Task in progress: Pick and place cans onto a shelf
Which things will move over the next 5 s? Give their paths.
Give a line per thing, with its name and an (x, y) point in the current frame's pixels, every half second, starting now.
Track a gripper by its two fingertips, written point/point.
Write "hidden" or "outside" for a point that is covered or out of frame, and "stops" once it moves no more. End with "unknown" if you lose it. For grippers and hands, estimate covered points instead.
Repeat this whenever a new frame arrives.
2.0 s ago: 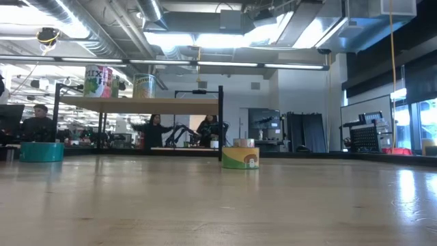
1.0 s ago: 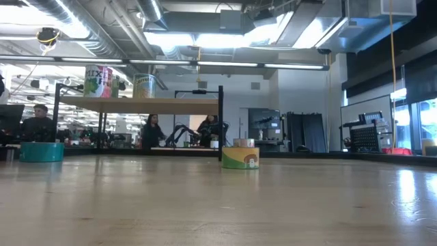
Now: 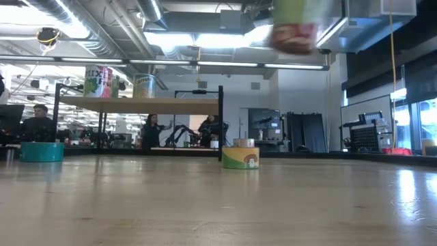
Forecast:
green and red spaghetti sauce can: (298, 14) (215, 56) (215, 136) (214, 139) (214, 139) (214, 139) (214, 139) (214, 139) (213, 139) (212, 138) (205, 102)
robot's left gripper: outside outside outside outside (139, 1)/outside outside (188, 7)/(181, 5) (195, 78)/(188, 79) (199, 87)/(192, 88) (197, 107)/(192, 108) (190, 99)/(190, 99)
robot's right gripper: outside/(304, 0) (218, 43)/(218, 44) (211, 111)/(211, 111) (209, 103)/(206, 108) outside outside outside outside stops

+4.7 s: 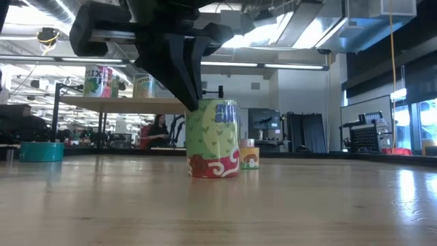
green and red spaghetti sauce can: (212, 138) (201, 78) (184, 32) (166, 30) (151, 52) (128, 70) (131, 77) (134, 78) (135, 79) stops
robot's left gripper: (194, 107)/(193, 107) (190, 66)/(189, 65) (182, 5)/(182, 5) (173, 13)/(173, 13) (163, 38)/(163, 38) (134, 60)/(134, 60) (144, 66)/(144, 66) (143, 67)/(143, 67) (144, 67)/(145, 67) stops

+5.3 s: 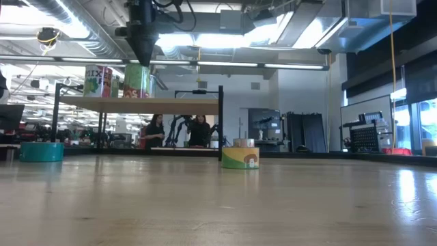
robot's left gripper: (146, 67)/(147, 67) (154, 56)/(155, 55) (150, 20)/(151, 18) outside outside outside outside outside outside outside outside
robot's right gripper: outside outside outside outside outside/(307, 6) outside outside stops

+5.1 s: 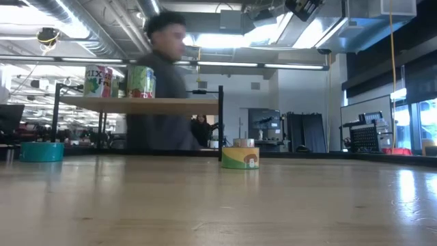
green peach can: hidden hidden hidden (5, 25) (98, 13) (186, 12) (187, 30) (169, 63) (155, 102) (141, 141) (144, 144)
robot's left gripper: outside outside outside outside outside (185, 2)/(185, 2) (191, 23)/(191, 23) (168, 54)/(168, 54) (153, 112)/(153, 112) (138, 127)/(138, 127) (142, 127)/(143, 127)

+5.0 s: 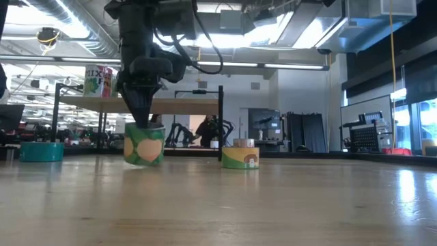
green peach can: (144, 144) (143, 148) (143, 148) (143, 148) (143, 148) (143, 148) (146, 148) (155, 148) (163, 148) (168, 148) (173, 148)
robot's left gripper: (142, 127)/(143, 127) (143, 124)/(144, 123) (126, 87)/(125, 85) (121, 111)/(119, 111) (138, 111)/(136, 112) (140, 117)/(138, 117) (140, 121)/(138, 121) (141, 129)/(139, 129) (147, 126)/(145, 127) (167, 119)/(167, 119) (179, 118)/(179, 118)
robot's right gripper: outside outside/(311, 0) (303, 24)/(299, 30) (298, 27)/(294, 32) stops

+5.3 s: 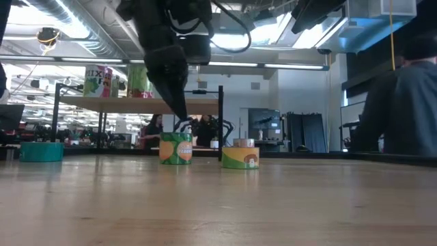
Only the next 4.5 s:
green peach can: (175, 148) (175, 148) (168, 147) (156, 146) (152, 147) stops
robot's left gripper: (184, 119)/(184, 118) (186, 120)/(187, 120) (185, 134)/(186, 134) (193, 127)/(194, 126) (160, 104)/(161, 104) (147, 129)/(145, 130) (149, 127)/(147, 129) (148, 130)/(146, 131) (147, 135)/(146, 136) (150, 136)/(149, 137)
robot's right gripper: (297, 29)/(293, 34) (297, 29)/(293, 34) (297, 30)/(293, 34) (296, 33)/(292, 37) (290, 31)/(287, 36) (286, 28)/(284, 33) (287, 29)/(284, 33) (286, 32)/(283, 36) (285, 36)/(283, 39) (285, 36)/(282, 39)

